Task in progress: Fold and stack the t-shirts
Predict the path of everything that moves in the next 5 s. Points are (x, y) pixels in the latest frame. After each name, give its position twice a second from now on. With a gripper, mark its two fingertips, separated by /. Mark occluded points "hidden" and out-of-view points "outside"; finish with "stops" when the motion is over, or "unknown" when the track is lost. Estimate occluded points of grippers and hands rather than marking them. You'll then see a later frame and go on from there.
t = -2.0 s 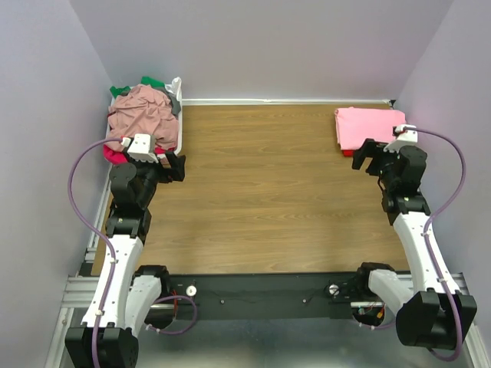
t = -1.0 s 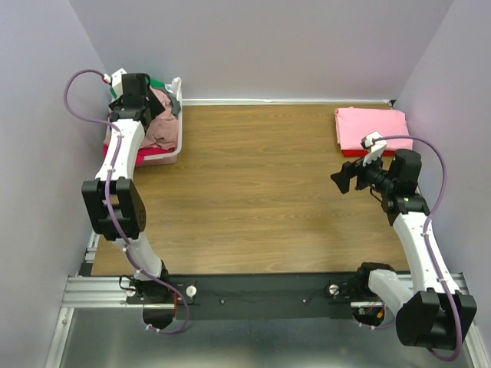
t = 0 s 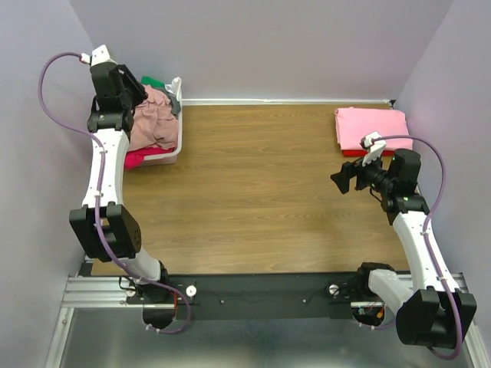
dusty pink printed t-shirt: (143, 119) (143, 119) (144, 117) (153, 101) (257, 148) (271, 178) stops
robot's left gripper: (132, 92)/(142, 86) (138, 111)/(154, 101) (142, 102)/(142, 102) (160, 35)/(160, 35) (220, 53)/(220, 53) (244, 127)/(259, 137) (199, 135)/(226, 148) (193, 149)/(220, 160) (219, 166)/(238, 176) (226, 199)/(242, 195) (233, 206)/(247, 199)
robot's right gripper: (332, 175)/(353, 163) (332, 175)/(354, 163) (333, 175)/(354, 163) (333, 175)/(355, 163) (334, 175)/(357, 163) (335, 174)/(358, 163) (320, 206)/(331, 186) (318, 214)/(327, 193) (312, 221)/(318, 201) (303, 216)/(311, 196) (303, 209)/(308, 200)

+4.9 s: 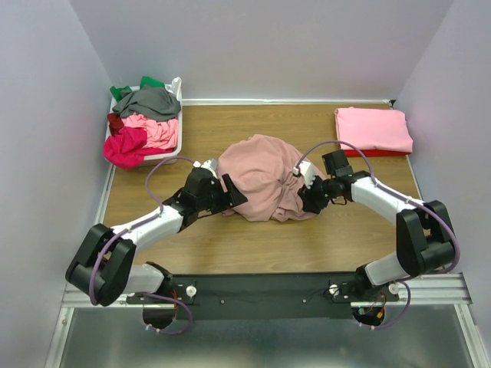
dusty pink printed t-shirt: (272, 179) (272, 179) (272, 179) (272, 179) (272, 177) (257, 170) (247, 182) (273, 201) (272, 191) stops
robot's left gripper: (232, 205)/(247, 199) (230, 207)/(245, 201) (227, 213)/(242, 207) (238, 204)/(238, 204) (228, 174)/(228, 174) (205, 142)/(205, 142) (212, 132)/(212, 132) (215, 154)/(215, 154) (221, 126)/(222, 126) (197, 99)/(218, 98) (216, 198)/(232, 198)
robot's right gripper: (303, 210)/(309, 199) (304, 206)/(305, 206) (305, 206)/(305, 206) (305, 205)/(305, 205) (316, 187)/(316, 187) (339, 143)/(339, 143) (350, 132)/(350, 132) (370, 128)/(370, 128) (339, 122)/(339, 121) (312, 132)/(331, 118) (321, 192)/(339, 177)

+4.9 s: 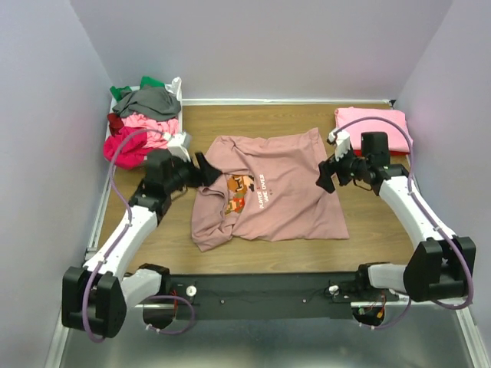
dusty pink printed t-shirt: (269, 190) (269, 190) (269, 190) (269, 190) (269, 190) (269, 190) (269, 190) (269, 189) (264, 168) (256, 114) (261, 151)
robot's left gripper: (207, 172)/(223, 172) (210, 222)/(228, 217) (199, 238)/(218, 230) (207, 237)/(216, 235) (215, 243)/(215, 243) (219, 232)/(219, 232) (220, 228)/(220, 228) (219, 227)/(219, 227) (218, 189)/(218, 189) (193, 44)/(193, 44) (204, 149)/(204, 149)
robot's right gripper: (317, 183)/(334, 167) (326, 212)/(342, 198) (327, 219)/(342, 204) (328, 219)/(343, 205) (328, 220)/(343, 205) (335, 224)/(350, 210) (334, 240)/(342, 226) (337, 235)/(340, 232) (338, 179)/(338, 179) (350, 59)/(350, 59) (361, 144)/(361, 144)

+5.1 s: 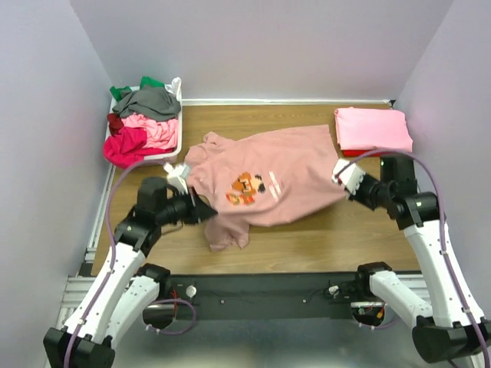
dusty pink printed t-shirt: (265, 179) (280, 211) stops
robot's left gripper: (218, 212)/(218, 212) (219, 229)/(230, 230) (194, 168)/(212, 166) (197, 158)/(212, 156) (207, 187)/(209, 187) (191, 175)/(202, 172) (187, 175)/(196, 172) (186, 171)/(195, 169) (188, 171)/(196, 170) (191, 170)/(193, 170) (192, 163)/(192, 163)
robot's right gripper: (356, 190)/(356, 190) (351, 222)/(361, 197) (331, 195)/(345, 186) (322, 192)/(333, 186) stops

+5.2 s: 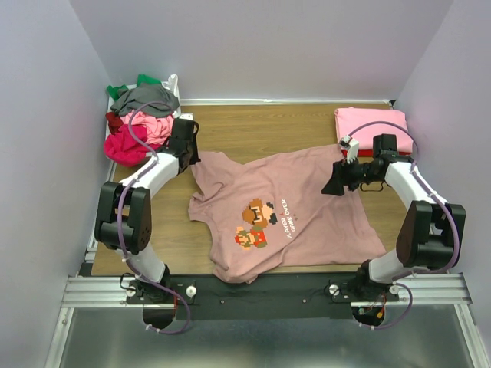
dusty pink printed t-shirt: (280, 211) (278, 210) (275, 209) (274, 209) (273, 209) (273, 208) (273, 208) (272, 205) stops
robot's left gripper: (191, 157)/(191, 157) (182, 157)/(182, 157) (174, 159)/(174, 159) (174, 163)/(174, 163) (171, 163)/(171, 163) stops
robot's right gripper: (322, 191)/(333, 184) (324, 173)/(335, 166) (324, 163)/(336, 157) (322, 145)/(334, 142) (315, 142)/(326, 139) (317, 141)/(327, 138) (317, 142)/(320, 141) (316, 130)/(316, 130) (313, 126)/(313, 126) (311, 131)/(315, 130) (308, 130)/(316, 128)

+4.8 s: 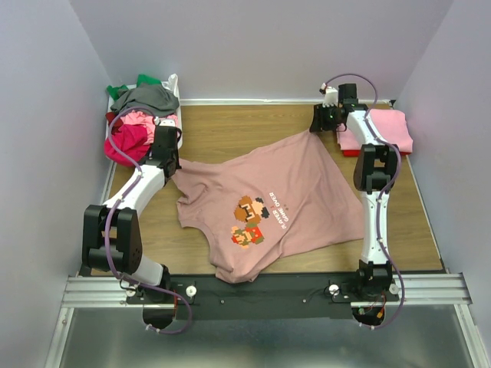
dusty pink printed t-shirt: (271, 202) (271, 202) (265, 190) (251, 162) (238, 134) (270, 198) (263, 222) (256, 219) (257, 207) stops
robot's left gripper: (167, 163)/(167, 163) (168, 163)/(168, 163) (167, 157)/(167, 157) (151, 112)/(151, 112) (26, 75)/(26, 75) (38, 72)/(38, 72) (179, 118)/(179, 118) (191, 118)/(191, 118) (189, 112)/(189, 112) (189, 116)/(189, 116) (188, 123)/(188, 123)
robot's right gripper: (309, 130)/(317, 128) (306, 131)/(307, 131) (311, 120)/(311, 120) (344, 72)/(344, 72) outside outside (344, 125)/(344, 125) (316, 141)/(316, 141) (324, 122)/(324, 122) (326, 126)/(326, 126) (328, 132)/(328, 132)

